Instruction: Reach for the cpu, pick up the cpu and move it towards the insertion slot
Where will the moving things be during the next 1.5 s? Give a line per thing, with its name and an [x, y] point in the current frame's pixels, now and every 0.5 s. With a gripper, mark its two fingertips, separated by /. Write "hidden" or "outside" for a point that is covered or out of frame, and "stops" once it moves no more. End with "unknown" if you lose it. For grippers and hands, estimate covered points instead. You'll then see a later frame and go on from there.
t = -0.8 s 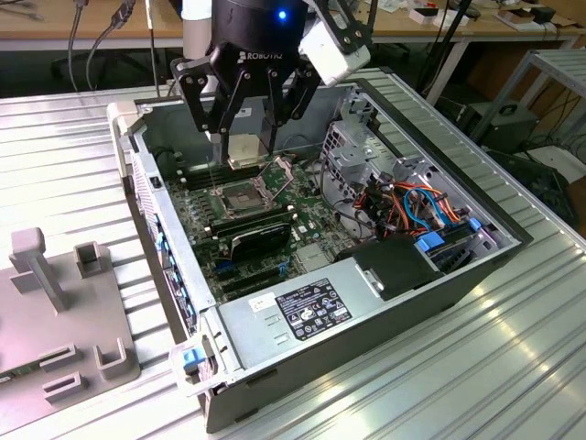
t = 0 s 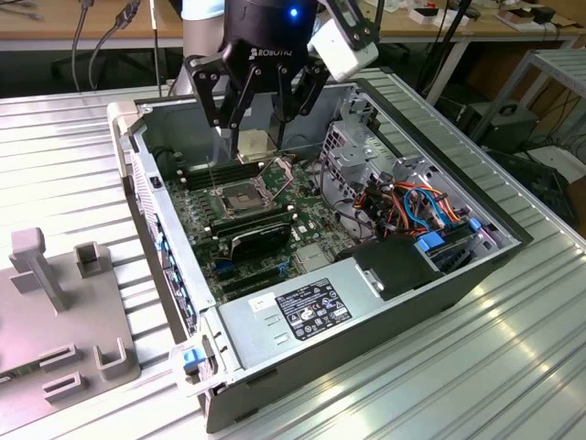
silver CPU chip: [256, 146] [261, 140] [264, 136] [270, 135]
gripper: [272, 156]/[235, 163] [275, 153]/[239, 160] [279, 145]/[244, 151] [285, 145]/[250, 151]

